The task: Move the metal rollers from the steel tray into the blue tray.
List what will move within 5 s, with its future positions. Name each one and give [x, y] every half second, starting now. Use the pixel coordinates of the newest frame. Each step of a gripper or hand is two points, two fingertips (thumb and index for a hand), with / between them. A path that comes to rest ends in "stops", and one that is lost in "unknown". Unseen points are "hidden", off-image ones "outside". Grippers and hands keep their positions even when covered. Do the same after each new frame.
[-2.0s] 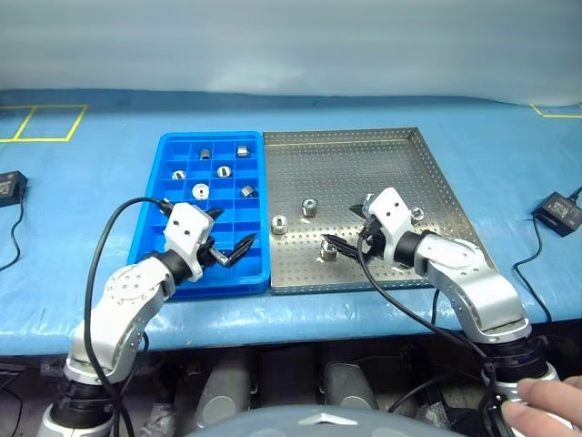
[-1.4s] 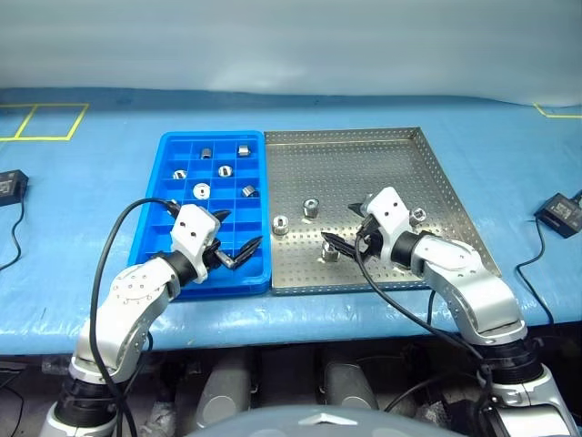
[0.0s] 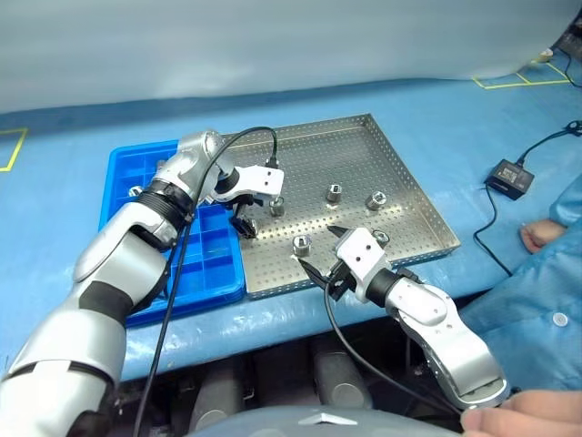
metal roller: [248, 228] [233, 229] [229, 225] [222, 219] [216, 214] [234, 214] [245, 210] [250, 208] [249, 209] [247, 209] hidden
metal roller: [276, 206] [260, 208] [256, 208] [265, 207] [281, 205] [302, 206] [308, 206] [311, 207] [310, 208] [309, 209] [304, 209]
metal roller: [302, 246] [286, 245] [283, 245] [290, 245] [301, 245] [315, 246] hidden hidden hidden hidden [324, 247]
metal roller: [334, 192] [315, 190] [312, 190] [320, 191] [334, 193] [356, 198] [366, 200] [370, 202] [370, 202] [369, 201] [363, 199]
metal roller: [379, 240] [362, 234] hidden hidden [382, 241] [397, 248] [407, 252] [411, 254] [411, 255] [410, 254] [404, 251]
metal roller: [376, 200] [356, 195] [353, 194] [361, 196] [375, 200] [398, 209] [409, 213] [413, 215] [413, 216] [412, 215] [405, 212]
left gripper: [254, 221]/[249, 238] [236, 221]/[231, 240] [233, 220]/[229, 235] [221, 207]/[220, 222] [205, 189]/[212, 203] [179, 184]/[191, 194] [169, 196]/[183, 204] [175, 190]/[188, 194] [200, 180]/[208, 182] [251, 181]/[262, 188] [294, 181]/[308, 190]
right gripper: [327, 227]/[297, 259] [327, 227]/[297, 258] [327, 223]/[297, 254] [321, 221]/[293, 252] [311, 219]/[285, 251] [305, 220]/[280, 252] [302, 221]/[279, 254] [301, 223]/[278, 257] [304, 223]/[281, 255] [319, 217]/[293, 247] [331, 213]/[302, 241]
hand on the left: [537, 250]/[527, 239] [509, 231]/[499, 219] [506, 229]/[495, 218] [516, 237]/[506, 226] [533, 250]/[524, 240] [559, 274]/[551, 264] [571, 286]/[563, 276] [576, 291]/[568, 281] [576, 291]/[568, 281] [575, 289]/[567, 279] [568, 282]/[560, 272]
hand on the right: [466, 435]/[463, 418] [462, 435]/[458, 421] [464, 435]/[461, 421] [469, 435]/[469, 423] [474, 435]/[480, 423] [493, 435]/[489, 420] [499, 435]/[495, 424] [502, 435]/[499, 426] stops

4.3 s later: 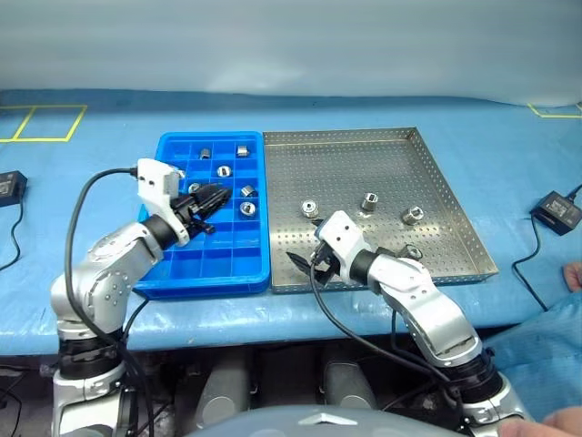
metal roller: [247, 209] hidden hidden hidden hidden hidden [249, 208] [253, 208] [251, 208] hidden [222, 214]
metal roller: [309, 208] [308, 209] [296, 209] [293, 209] [280, 204] [230, 182] [169, 181] [164, 197] hidden hidden [143, 224]
metal roller: hidden [329, 248] [317, 246] [315, 246] [314, 246] [318, 246] [329, 250] [333, 251] [331, 251] [321, 249] [311, 246]
metal roller: [369, 201] [369, 201] [354, 197] [351, 196] [350, 196] [356, 198] [371, 202] [376, 204] [374, 203] [362, 200] [347, 196]
metal roller: [410, 254] [409, 254] [397, 248] [394, 247] [391, 245] hidden hidden hidden hidden hidden hidden
metal roller: [412, 216] [412, 215] [396, 208] [393, 206] [391, 206] [397, 209] [413, 217] [419, 219] [417, 218] [404, 212] [389, 205]
left gripper: [222, 185]/[232, 190] [295, 176]/[306, 184] [293, 188]/[311, 199] [294, 196]/[304, 209] [283, 197]/[290, 209] [231, 175]/[245, 185] [167, 174]/[185, 180] [159, 193]/[176, 196] [163, 191]/[196, 188] [237, 203]/[265, 214] [309, 219]/[327, 245]
right gripper: [311, 221]/[286, 252] [330, 210]/[302, 239] [332, 217]/[302, 244] [331, 217]/[301, 243] [328, 216]/[299, 244] [316, 212]/[290, 242] [305, 205]/[281, 237] [304, 201]/[281, 233] [308, 200]/[283, 233] [335, 212]/[307, 243] [362, 223]/[330, 252]
hand on the left: [575, 290]/[567, 280] [575, 289]/[567, 279] [557, 271]/[549, 261] [553, 268]/[545, 258] [551, 267]/[543, 257] [557, 273]/[549, 263] [574, 290]/[567, 280] [579, 295]/[574, 286] [579, 294]/[572, 284] [565, 279]/[558, 269] [548, 263]/[540, 253]
hand on the right: [503, 435]/[499, 426] [505, 435]/[502, 427] outside outside outside outside [537, 435]/[528, 416] [541, 435]/[532, 416] [540, 435]/[531, 417] outside outside

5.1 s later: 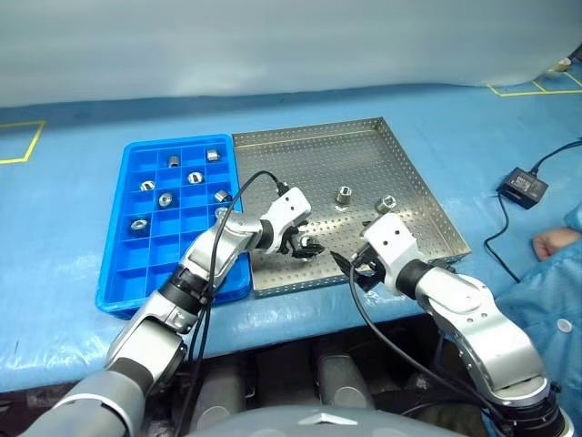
metal roller: [222, 214] [220, 216] [222, 215] [222, 215] [225, 214] [239, 212] [253, 209] [251, 209] [229, 214] [207, 219] [204, 220]
metal roller: [139, 226] [134, 229] [136, 227] [136, 227] [140, 225] [156, 218] [172, 210] [170, 211] [145, 224] [120, 236] [116, 238]
metal roller: [308, 245] [300, 235] [295, 232] [295, 232] [284, 233] [232, 240] [180, 248] [160, 269] [139, 283] [118, 297] [115, 299]
metal roller: [344, 195] [340, 194] [343, 195] [343, 195] [346, 196] [361, 201] [376, 207] [375, 206] [352, 200] [329, 194] [316, 198]
metal roller: [386, 204] [382, 203] [385, 204] [385, 204] [388, 206] [403, 213] [419, 221] [417, 221] [393, 211] [369, 201] [366, 200]
left gripper: [307, 223]/[325, 249] [303, 226]/[313, 239] [298, 219]/[306, 228] [298, 218]/[306, 227] [285, 218]/[292, 225] [230, 228]/[238, 232] [175, 237]/[184, 240] [163, 237]/[182, 241] [227, 218]/[244, 227] [292, 200]/[306, 212] [299, 201]/[313, 215]
right gripper: [363, 223]/[330, 251] [358, 222]/[326, 250] [350, 221]/[320, 248] [347, 221]/[318, 247] [343, 219]/[315, 245] [327, 218]/[301, 245] [311, 216]/[287, 245] [317, 213]/[293, 241] [335, 210]/[311, 232] [353, 207]/[329, 223] [366, 208]/[341, 219]
hand on the left: [544, 260]/[536, 250] [540, 257]/[531, 247] [544, 260]/[535, 250] [544, 260]/[535, 250] [547, 264]/[538, 254] [562, 282]/[556, 272] [578, 300]/[574, 290] [571, 293]/[566, 283] [521, 240]/[506, 234] [470, 187]/[447, 185] [403, 179]/[376, 177]

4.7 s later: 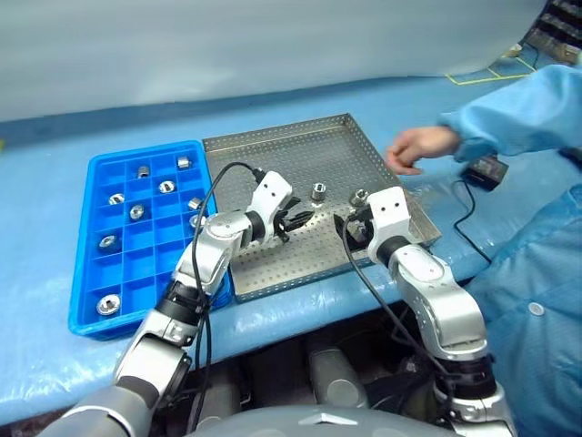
metal roller: [197, 222] [209, 219] [221, 215] [229, 213] [232, 212] [235, 212] [235, 212] [240, 211] hidden hidden hidden
metal roller: [108, 243] [122, 235] [136, 227] [144, 222] [147, 220] [150, 218] [151, 218] hidden [181, 204] stops
metal roller: [108, 305] [120, 296] [131, 286] [138, 280] hidden hidden hidden hidden [170, 257] [170, 255] hidden
metal roller: [318, 191] [315, 203] [312, 215] [304, 225] [306, 225] [311, 226] [315, 225] [274, 200] [232, 208] [227, 205] [236, 207]
metal roller: [360, 235] [371, 240] [382, 245] [388, 248] hidden [398, 250] [399, 250] hidden [422, 270] stops
metal roller: [358, 198] [371, 201] [383, 205] [392, 208] [395, 209] [398, 211] [399, 211] [410, 218] [429, 229] stops
left gripper: [301, 199]/[315, 213] [298, 203]/[313, 217] [295, 206]/[310, 221] [286, 208]/[302, 222] [259, 207]/[276, 218] [238, 207]/[257, 215] [229, 206]/[250, 214] [192, 227]/[213, 234] [169, 245]/[194, 250] [175, 240]/[198, 246] [200, 222]/[222, 229]
right gripper: [358, 203]/[334, 215] [372, 211]/[346, 221] [385, 218]/[358, 227] [385, 222]/[357, 231] [345, 215]/[318, 226] [317, 212]/[294, 225] [318, 214]/[303, 226] [279, 191]/[261, 205] [238, 201]/[221, 216] [236, 191]/[217, 208] [262, 166]/[233, 188]
hand on the left: [422, 171]/[394, 170] [390, 184]/[364, 182] [358, 198]/[334, 193] [360, 204]/[348, 199] [471, 237]/[454, 231] [540, 259]/[520, 252] [541, 260]/[522, 254] [553, 274]/[532, 266] [575, 299]/[552, 289] [575, 302]/[552, 291] [577, 306]/[554, 294]

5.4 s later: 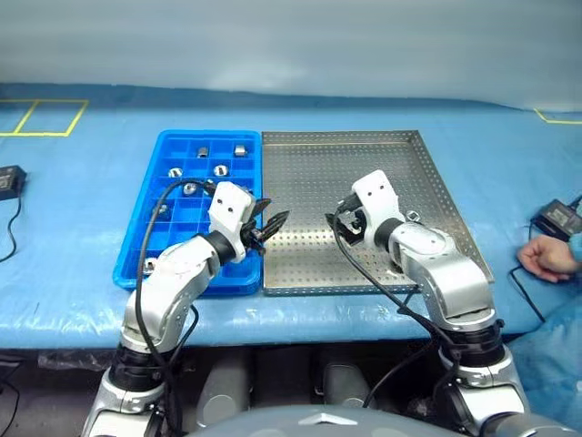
metal roller: hidden [232, 211] [233, 210] [249, 208] [316, 211] hidden [331, 209] [346, 213] [343, 212] hidden hidden
metal roller: [163, 210] [149, 216] [151, 215] [151, 215] [151, 215] [155, 212] [167, 208] [181, 201] [177, 202] hidden hidden
metal roller: [150, 266] [140, 272] [142, 271] [142, 271] [141, 271] [144, 268] hidden hidden hidden hidden hidden
metal roller: hidden [206, 214] [208, 213] [209, 216] [210, 217] [213, 217] [222, 214] [235, 209] [233, 211] [234, 210] [214, 216]
metal roller: [401, 261] [393, 254] [390, 258] [387, 257] [362, 245] [305, 229] [262, 227] [240, 223] [256, 234] [256, 238] hidden
metal roller: [410, 219] [398, 214] [397, 214] [397, 214] hidden [402, 217] [413, 222] [428, 230] [426, 229] [427, 229] [405, 219]
left gripper: [271, 200]/[290, 211] [300, 218]/[316, 233] [295, 219]/[310, 235] [291, 220]/[307, 234] [278, 218]/[294, 231] [229, 218]/[248, 228] [202, 224]/[222, 233] [183, 235]/[206, 241] [190, 228]/[212, 236] [232, 194]/[251, 205] [266, 192]/[284, 204]
right gripper: [344, 202]/[326, 215] [410, 229]/[385, 235] [397, 245]/[370, 249] [395, 247]/[374, 252] [364, 235]/[344, 240] [304, 219]/[285, 226] [259, 215]/[241, 225] [237, 212]/[217, 222] [253, 217]/[233, 233] [311, 185]/[286, 201] [319, 204]/[294, 218]
hand on the left: [555, 280]/[533, 271] [387, 151]/[370, 149] [236, 204]/[226, 200] [255, 198]/[245, 194] [361, 202]/[356, 195] [526, 281]/[525, 264] [563, 302]/[563, 283] outside [580, 305]/[578, 292] outside outside

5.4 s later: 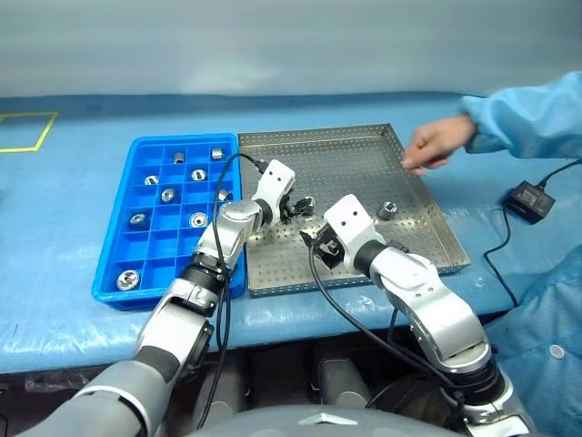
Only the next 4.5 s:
metal roller: [307, 206] [304, 206] [296, 196] [237, 209] [180, 223] hidden hidden [171, 243] stops
metal roller: [138, 219] [133, 222] [128, 226] hidden hidden hidden hidden [146, 216] stops
metal roller: [198, 220] [194, 222] [189, 224] [203, 219] [218, 214] [215, 213] [211, 213] [206, 213] stops
metal roller: [387, 210] [383, 209] [377, 206] [391, 212] [406, 218] [406, 218] [400, 215] [391, 210] [370, 210] [344, 210]
left gripper: [294, 191]/[310, 203] [302, 197]/[313, 209] [295, 190]/[309, 199] [234, 203]/[252, 210] [176, 218]/[196, 223] [181, 209]/[215, 212] [215, 210]/[250, 220] [256, 212]/[288, 233] [261, 213]/[291, 236] [254, 214]/[285, 235]
right gripper: [326, 218]/[300, 231] [323, 217]/[297, 231] [324, 221]/[299, 236] [315, 217]/[289, 236] [306, 211]/[280, 234] [322, 202]/[294, 223] [357, 199]/[328, 213] [397, 198]/[368, 204] [383, 197]/[355, 204] [352, 193]/[324, 205]
hand on the left: [406, 167]/[404, 163] [438, 190]/[422, 175] [447, 198]/[425, 180] [463, 208]/[441, 189] [481, 218]/[459, 198] [480, 218]/[459, 198] [446, 211]/[429, 196] [402, 202]/[391, 192] [428, 216]/[415, 208] [493, 236]/[474, 227]

